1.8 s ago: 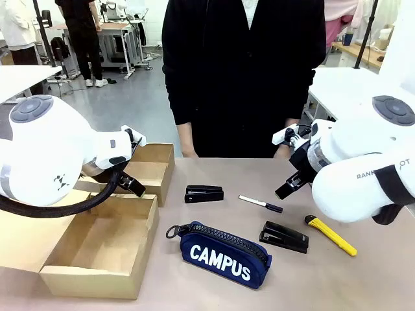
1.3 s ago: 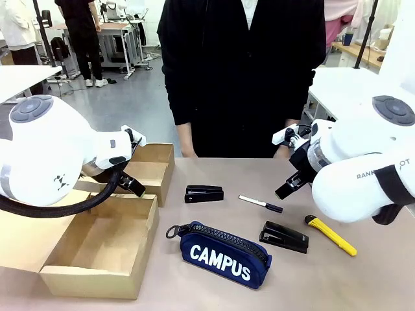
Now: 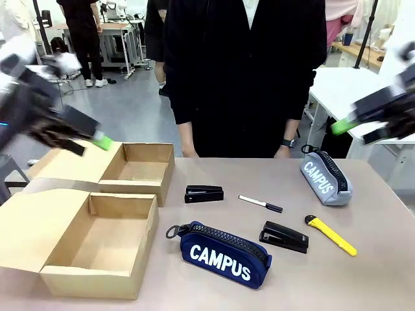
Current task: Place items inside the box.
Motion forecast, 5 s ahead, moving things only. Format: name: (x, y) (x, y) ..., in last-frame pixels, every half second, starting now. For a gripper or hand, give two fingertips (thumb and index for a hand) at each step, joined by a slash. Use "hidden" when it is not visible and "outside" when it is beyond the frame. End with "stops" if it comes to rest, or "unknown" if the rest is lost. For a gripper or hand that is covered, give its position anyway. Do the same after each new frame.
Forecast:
yellow utility knife: (331, 235) (331, 235) (331, 235) (331, 235) (331, 235) (304, 227) (259, 212) (214, 198) (169, 184) (133, 173) (133, 174)
hand on the left: (199, 164)/(194, 174) (199, 164)/(194, 174) (199, 164)/(194, 174) (199, 164)/(194, 174) (199, 164)/(193, 174) (190, 165)/(185, 174) (176, 167)/(170, 174) (162, 168)/(156, 174) (148, 170)/(141, 174) (142, 170)/(135, 174) (165, 163)/(159, 171)
hand on the right: (273, 164)/(278, 174) (273, 164)/(278, 174) (273, 164)/(278, 174) (274, 164)/(278, 174) (283, 163)/(287, 175) (283, 162)/(287, 174) (276, 161)/(281, 172) (269, 160)/(274, 169) (262, 158)/(268, 167) stops
robot's left gripper: (118, 148)/(95, 151) outside outside stops
robot's right gripper: (361, 142)/(335, 131) outside outside outside outside outside outside outside outside outside outside

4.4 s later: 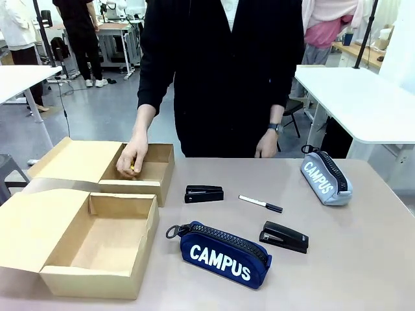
black stapler: (284, 237) (284, 237) (284, 237) (284, 237) (284, 237) (282, 231) (270, 200) (258, 169) (230, 143) (197, 154) (164, 165)
hand on the left: (137, 171)/(130, 174) (161, 164)/(154, 171) (180, 159)/(174, 169) (184, 160)/(178, 170) (187, 161)/(181, 171) (192, 160)/(187, 169) (203, 152)/(200, 160) (213, 144)/(214, 151) (228, 129)/(225, 148) (199, 141)/(190, 155) (170, 154)/(156, 161)
hand on the right: (257, 157)/(263, 165) (259, 159)/(264, 167) (260, 161)/(266, 170) (259, 162)/(265, 172) (257, 163)/(264, 174) (255, 163)/(264, 176) (252, 162)/(265, 172) (250, 160)/(266, 169) (230, 135)/(243, 150) (244, 146)/(254, 159) (258, 157)/(265, 167)
robot's right gripper: outside outside outside outside (349, 202)/(346, 222) (344, 204)/(337, 225) (396, 171)/(385, 181) outside outside outside outside/(412, 183)

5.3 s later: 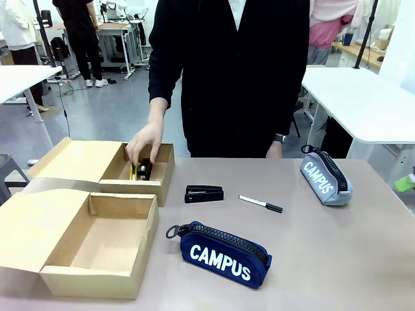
white pen with black cap: (261, 203) (261, 203) (261, 203) (261, 203) (261, 203) (261, 203) (261, 203) (260, 203) (254, 194) (238, 157) (192, 145)
light grey CAMPUS pencil case: (326, 178) (326, 178) (326, 178) (326, 178) (326, 178) (326, 178) (326, 178) (328, 177) (340, 180) (369, 199) (350, 199)
hand on the left: (152, 161)/(135, 165) (170, 160)/(158, 167) (181, 159)/(174, 169) (173, 161)/(167, 171) (179, 161)/(172, 171) (191, 160)/(184, 169) (222, 169)/(217, 179) (259, 184)/(257, 196) (261, 188)/(259, 200) (248, 155)/(243, 164) (201, 142)/(195, 151)
robot's right gripper: outside/(404, 186) (375, 177)/(350, 176) (370, 170)/(344, 168) (361, 167)/(336, 167) (348, 175)/(324, 175) (338, 183)/(329, 183) (336, 183)/(335, 183) (337, 183)/(335, 183) (349, 181)/(347, 180) (382, 202)/(380, 201) (384, 214)/(382, 213)

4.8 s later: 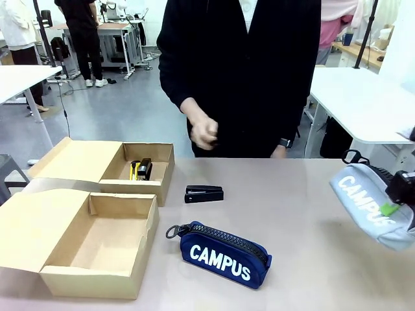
white pen with black cap: (207, 140) (170, 153) (133, 167) (127, 173) (128, 175) (128, 175) hidden hidden hidden hidden hidden
light grey CAMPUS pencil case: (377, 205) (310, 191) (244, 178) (201, 184) (167, 190) (126, 198) (87, 218) (86, 230) (91, 235) (93, 240) (93, 239)
hand on the left: (215, 137)/(210, 146) (179, 149)/(172, 159) (142, 160)/(135, 172) (161, 147)/(154, 158) (184, 140)/(178, 152) (189, 148)/(184, 161) outside outside outside outside outside
hand on the right: (271, 163)/(276, 172) outside outside outside outside outside (257, 161)/(262, 170) outside outside outside (217, 232)/(222, 249)
robot's right gripper: (387, 214)/(385, 213) (364, 209)/(362, 208) (263, 178)/(261, 177) (169, 211)/(167, 209) (183, 192)/(181, 190) (125, 189)/(122, 187) (93, 226)/(90, 225) (97, 223)/(95, 222) (101, 232)/(98, 232) (101, 240)/(99, 239) (116, 240)/(84, 232)

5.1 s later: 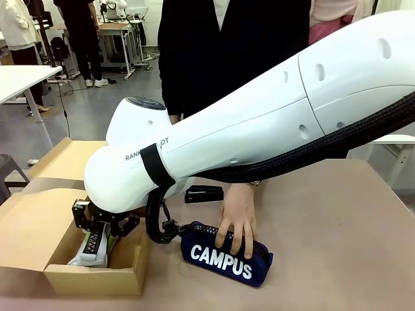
light grey CAMPUS pencil case: (93, 239) (102, 235) stops
navy CAMPUS pencil case: (225, 254) (246, 216) (242, 159) (229, 147) (166, 140) (153, 157) (154, 167) stops
hand on the left: outside outside (213, 133)/(210, 147) outside (151, 122)/(138, 122) (155, 143)/(141, 142) (164, 157)/(153, 159) (162, 164)/(151, 168) (165, 159)/(147, 163) (188, 151)/(180, 154) (179, 158)/(173, 164)
hand on the right: (220, 226)/(219, 246) (241, 192)/(240, 207) outside (230, 134)/(235, 141) outside outside (272, 163)/(277, 172) (272, 163)/(277, 172) (271, 163)/(276, 172) (263, 163)/(268, 172) (263, 163)/(268, 172)
robot's right gripper: (109, 240)/(91, 236) (117, 239)/(82, 231) (116, 235)/(78, 224) (108, 236)/(58, 227) (234, 258)/(194, 250) (242, 251)/(207, 243) (320, 197)/(329, 178) outside outside outside outside

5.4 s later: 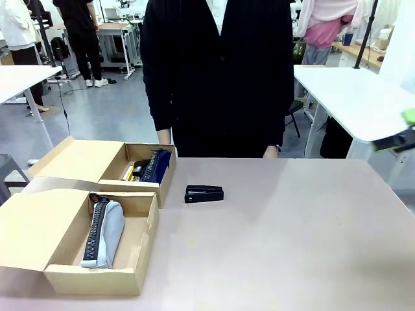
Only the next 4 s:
cardboard box with hinged lid: (130, 172) (130, 172) (130, 172) (131, 169) (135, 164) (139, 168) (138, 172) stops
hand on the left: (172, 163)/(167, 173) (178, 158)/(172, 170) (154, 145)/(148, 156) (116, 119)/(113, 129) (122, 105)/(121, 118) (159, 123)/(147, 129) (170, 140)/(160, 139) (174, 144)/(166, 148) (184, 138)/(181, 143)
hand on the right: (263, 163)/(268, 172) (244, 149)/(249, 159) (169, 140)/(166, 154) (95, 152)/(84, 169) (107, 147)/(97, 162) (144, 149)/(141, 164) (157, 166)/(162, 174) (160, 176)/(165, 180) (200, 155)/(206, 161)
robot's right gripper: (371, 148)/(395, 120) (324, 165)/(323, 165) (309, 155)/(309, 164) (309, 128)/(304, 143) (365, 119)/(355, 136) (333, 135)/(326, 155) (309, 131)/(305, 152) stops

